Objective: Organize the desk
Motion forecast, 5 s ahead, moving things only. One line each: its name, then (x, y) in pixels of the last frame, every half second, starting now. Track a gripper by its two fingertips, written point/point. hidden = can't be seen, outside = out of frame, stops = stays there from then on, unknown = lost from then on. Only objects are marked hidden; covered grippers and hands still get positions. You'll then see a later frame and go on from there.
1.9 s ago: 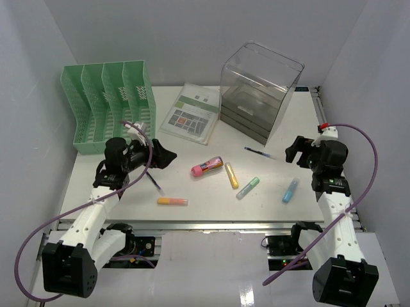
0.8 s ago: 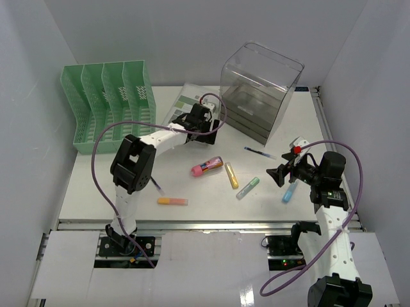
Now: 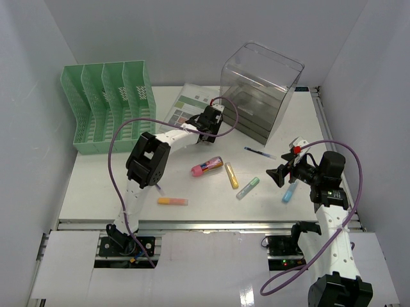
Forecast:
mesh document pouch: (191, 114) (190, 113) (188, 110) (183, 107) (182, 106) (183, 117) (180, 128) (179, 138) (178, 144) (186, 135) (192, 122)
robot's left gripper: (201, 133)/(210, 137) (205, 135)/(205, 135) (195, 127)/(195, 127) (187, 112)/(187, 112) (181, 104)/(181, 104) (178, 124)/(178, 124) (179, 135)/(179, 135) (179, 142)/(179, 142) (179, 147)/(179, 147) (178, 147)/(183, 148) (172, 136)/(186, 139)
robot's right gripper: (266, 170)/(281, 156) (267, 170)/(281, 156) (267, 170)/(281, 156) (264, 174)/(276, 159) (259, 166)/(269, 155) (219, 124)/(232, 120) (191, 113)/(206, 115) (189, 111)/(206, 114) (192, 116)/(198, 117) (196, 116)/(196, 116) (199, 102)/(199, 102)

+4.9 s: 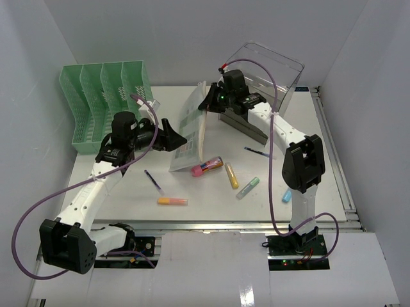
mesh document pouch: (191, 129) (195, 103) (215, 111) (224, 129) (223, 133) (219, 131) (213, 130) (204, 123) (169, 100) (127, 80) (124, 75)
robot's left gripper: (174, 137)/(187, 140) (168, 135)/(183, 136) (166, 119)/(181, 130) (181, 121)/(188, 138) (191, 130)/(187, 146) (192, 132)/(188, 148) (199, 129)/(198, 139) (200, 136)/(200, 136) (169, 106)/(169, 106) (121, 83)/(121, 83) (127, 75)/(127, 75)
robot's right gripper: (199, 107)/(199, 107) (197, 88)/(197, 88) (230, 97)/(229, 97) (253, 124)/(253, 124) (253, 128)/(253, 127) (249, 120)/(249, 120) (242, 118)/(242, 118) (242, 128)/(239, 111) (251, 131)/(258, 109) (252, 152)/(260, 135) (258, 157)/(266, 139)

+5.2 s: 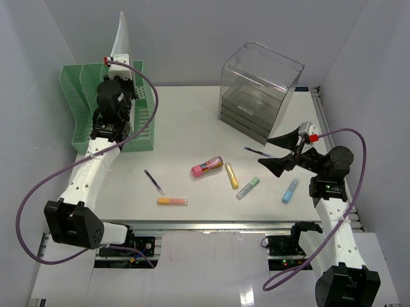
mesh document pouch: (126, 75) (128, 92) (129, 85) (133, 92) (135, 96) (130, 98) (124, 98) stops
robot's left gripper: (125, 76)/(125, 76) (127, 96)/(127, 96) (130, 89)/(130, 89) (133, 96)/(133, 96) (121, 98)/(142, 99) (132, 94)/(149, 93) (205, 122)/(214, 117) (236, 117)/(240, 113) (239, 111)/(241, 107) (240, 108)/(240, 108) (235, 105)/(235, 105)
robot's right gripper: (258, 158)/(267, 140) (260, 159)/(269, 141) (260, 160)/(269, 142) (261, 160)/(270, 141) (262, 160)/(271, 142) (264, 158)/(275, 141) (268, 153)/(281, 138) (270, 152)/(283, 137) (270, 152)/(283, 138) (270, 151)/(283, 138) (273, 142)/(285, 133)

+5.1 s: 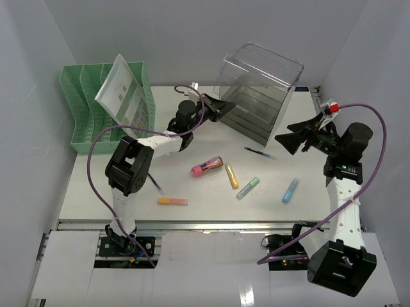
smoky clear drawer: (250, 123) (250, 123) (250, 123) (250, 123) (250, 123) (250, 124) (250, 125) (252, 127) (255, 129) stops
robot's left gripper: (235, 104)/(235, 104) (234, 101)/(234, 101) (234, 101)/(234, 101) (234, 102)/(234, 102) (234, 100)/(234, 100) (234, 100)/(234, 100) (233, 103)/(234, 98) (211, 115)/(221, 113) (194, 145)/(209, 152) (206, 159)/(216, 172) (209, 160)/(215, 168)
robot's right gripper: (276, 135)/(287, 126) (274, 122)/(283, 121) (260, 112)/(269, 112) (262, 115)/(271, 111) (265, 119)/(277, 117) (261, 112)/(264, 111) (261, 111)/(262, 111) (265, 109)/(265, 109) (275, 101)/(275, 101) stops

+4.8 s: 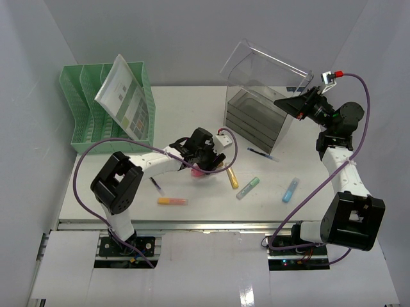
pink-capped pen tube: (207, 166) (207, 166) (207, 166) (205, 146) (224, 127) (245, 115) (253, 105) (259, 104) (267, 108) (262, 113) (255, 117)
robot's left gripper: (208, 158)/(216, 169) (209, 159)/(215, 168) (207, 162)/(214, 171) (204, 150)/(213, 155) (225, 129)/(229, 125) (252, 111)/(254, 105) (253, 98)/(258, 90) (252, 106)/(258, 95) (251, 107)/(256, 101) (237, 118)/(242, 113) (242, 107)/(248, 100)
robot's right gripper: (275, 100)/(275, 100) (275, 101)/(275, 101) (275, 101)/(276, 101) (275, 102)/(275, 102) (275, 103)/(275, 103) (276, 104)/(276, 104) (277, 104)/(277, 104) (277, 104)/(277, 104) (277, 105)/(277, 105) (276, 107)/(276, 107) (276, 110)/(276, 110)

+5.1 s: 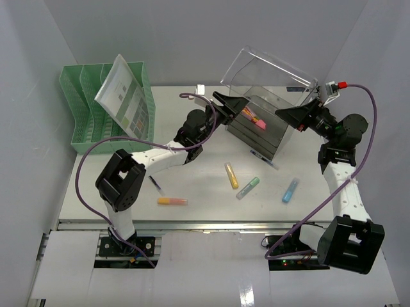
pink-capped pen tube: (254, 118) (259, 115) (264, 112) (261, 115) (260, 115) (262, 114) (262, 113) (259, 116) (262, 114) (263, 113) (260, 115)
smoky clear drawer: (259, 134) (259, 134) (259, 134) (259, 134) (259, 134) (259, 134) (255, 136) (250, 140) stops
robot's left gripper: (243, 105)/(249, 98) (237, 115)/(244, 107) (229, 129)/(233, 124) (238, 141)/(243, 135) (245, 132)/(249, 127) (249, 129)/(249, 129) (238, 140)/(238, 140) (229, 145)/(234, 139) (202, 138)/(214, 138) (173, 151)/(191, 159) (158, 149)/(178, 157)
robot's right gripper: (276, 110)/(277, 110) (282, 124)/(293, 119) (279, 152)/(289, 141) (275, 168)/(286, 153) (275, 169)/(288, 153) (275, 169)/(288, 152) (275, 169)/(288, 153) (282, 158)/(294, 143) (264, 195)/(262, 171) (252, 201)/(243, 184) (250, 196)/(244, 182)

